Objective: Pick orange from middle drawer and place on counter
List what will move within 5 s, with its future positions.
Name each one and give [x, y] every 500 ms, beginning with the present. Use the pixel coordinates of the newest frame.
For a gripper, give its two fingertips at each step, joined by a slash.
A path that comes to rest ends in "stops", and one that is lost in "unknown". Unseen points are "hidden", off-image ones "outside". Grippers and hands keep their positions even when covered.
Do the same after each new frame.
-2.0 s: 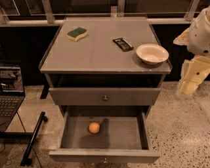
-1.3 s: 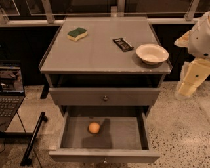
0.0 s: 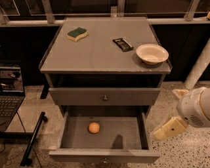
robot gripper: [153, 137]/[173, 91] [148, 138]/[173, 95] [136, 143]/[165, 109] [124, 143]/[155, 119] [122, 139]/[153, 118] [120, 140]/[149, 119] [114, 140]/[138, 120] [108, 143]/[131, 122] [108, 143]/[130, 124] [102, 144]/[123, 125] [97, 144]/[116, 125]

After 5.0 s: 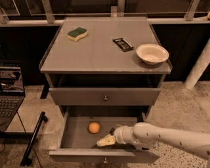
robot gripper: [97, 144]/[116, 125] [93, 143]/[112, 123] [92, 142]/[110, 122] [90, 141]/[108, 121] [88, 140]/[105, 119] [87, 138]/[104, 117] [85, 135]/[102, 115] [85, 133]/[101, 114] [85, 131]/[99, 115] [86, 129]/[97, 116] [87, 128]/[95, 117]

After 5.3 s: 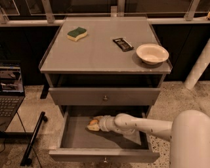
orange: [94, 125] [98, 124] [102, 124] [107, 125] [107, 123] [106, 113] [104, 98] [102, 85] [98, 75] [95, 67] [96, 58]
robot gripper: [87, 127]/[94, 118] [91, 126]/[97, 117] [94, 126]/[100, 116] [99, 127]/[105, 117] [98, 126]/[105, 115] [96, 117]/[103, 104] [94, 104]/[100, 89] [91, 92]/[97, 75] [87, 82]/[94, 65] [84, 73]/[92, 57] [85, 62]/[94, 49]

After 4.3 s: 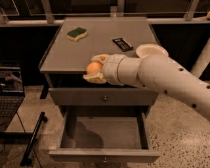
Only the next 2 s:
orange: [95, 70] [96, 61] [97, 53] stops
robot gripper: [83, 77]/[91, 59] [85, 66]/[94, 52] [86, 55]/[96, 44] stops

